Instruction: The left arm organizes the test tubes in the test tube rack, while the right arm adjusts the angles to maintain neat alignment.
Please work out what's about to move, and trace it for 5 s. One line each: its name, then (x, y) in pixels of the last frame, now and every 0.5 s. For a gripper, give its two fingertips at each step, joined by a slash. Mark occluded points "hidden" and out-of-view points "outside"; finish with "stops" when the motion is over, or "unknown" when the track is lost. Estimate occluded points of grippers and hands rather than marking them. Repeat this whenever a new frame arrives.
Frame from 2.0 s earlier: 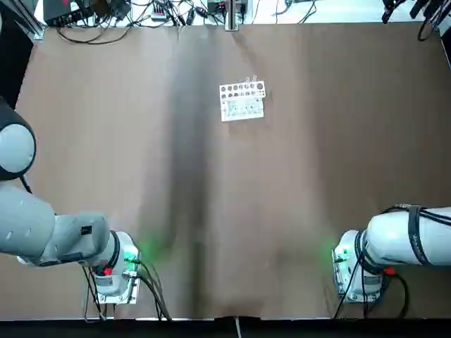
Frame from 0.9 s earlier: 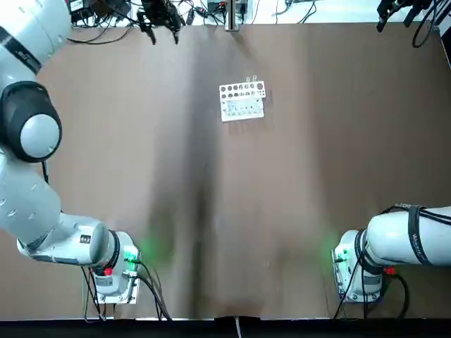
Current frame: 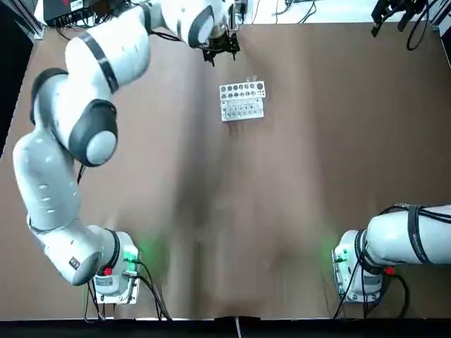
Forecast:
left gripper: (214, 66)/(235, 60) (226, 79)/(246, 72) (232, 89)/(250, 84) (235, 95)/(250, 90) (235, 99)/(248, 95) (236, 97)/(247, 95) (237, 96)/(246, 94) (238, 95)/(245, 94) stops
right gripper: (374, 37)/(400, 32) (368, 41)/(394, 36) (357, 46)/(381, 44) (348, 52)/(371, 50) (342, 54)/(364, 52) (342, 47)/(365, 46) (343, 40)/(367, 39) (349, 34)/(374, 31) (357, 30)/(383, 27) stops

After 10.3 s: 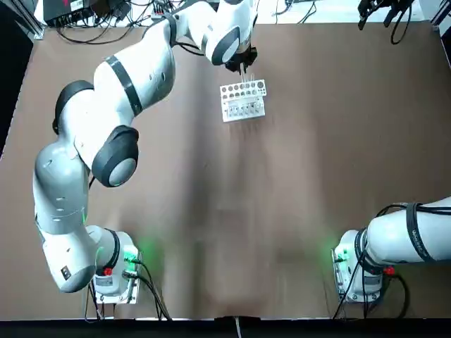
clear test tube: (243, 78) (238, 74) (238, 69) (240, 68) (241, 72) (242, 76) (242, 79) (242, 81) (242, 84) (242, 87) (242, 90)
left gripper: (240, 75)/(245, 73) (235, 71)/(241, 69) (235, 65)/(241, 63) (237, 64)/(243, 62) (238, 67)/(244, 64) (239, 69)/(245, 67) (240, 72)/(246, 70) (239, 74)/(246, 71) (239, 76)/(245, 73) (237, 77)/(246, 74) (231, 72)/(247, 68)

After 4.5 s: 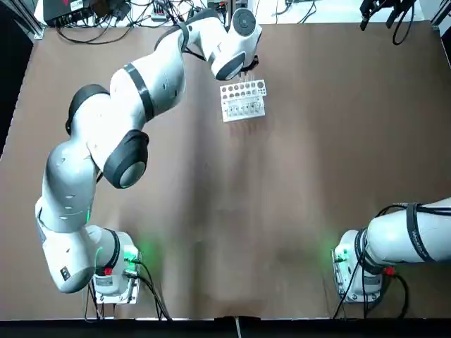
left gripper: (237, 77)/(246, 75) (231, 72)/(247, 68) (216, 60)/(238, 56) (184, 39)/(209, 38) (137, 26)/(163, 25) (91, 20)/(118, 18) (62, 24)/(90, 19) (55, 27)/(81, 23) stops

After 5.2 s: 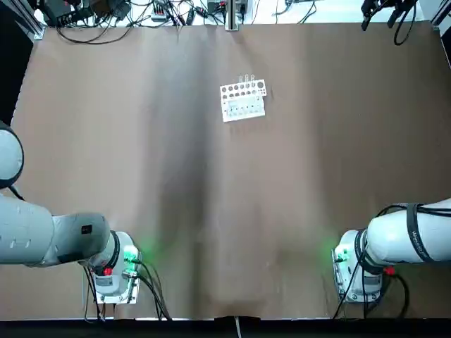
left gripper: (56, 25)/(82, 19) (56, 25)/(82, 19) (56, 24)/(82, 19) (56, 22)/(82, 16) (62, 18)/(88, 12) (64, 18)/(90, 12) (65, 18)/(91, 12) (65, 18)/(91, 12) (65, 18)/(91, 12) stops
right gripper: (364, 30)/(390, 28) (364, 32)/(391, 29) (363, 32)/(389, 30) (363, 32)/(389, 30) (364, 32)/(390, 30) (363, 32)/(389, 30) (335, 40)/(359, 33) (291, 53)/(312, 47) (245, 65)/(266, 69) (237, 84)/(249, 86) (244, 85)/(249, 87)

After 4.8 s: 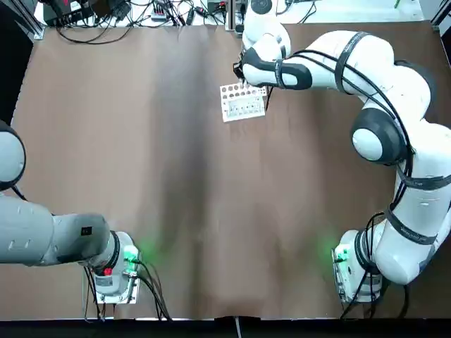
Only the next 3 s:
right gripper: (242, 85)/(248, 87) (246, 86)/(251, 87) (246, 80)/(250, 80) (250, 65)/(255, 65) (286, 44)/(292, 43) (341, 24)/(348, 23) (363, 14)/(383, 9)

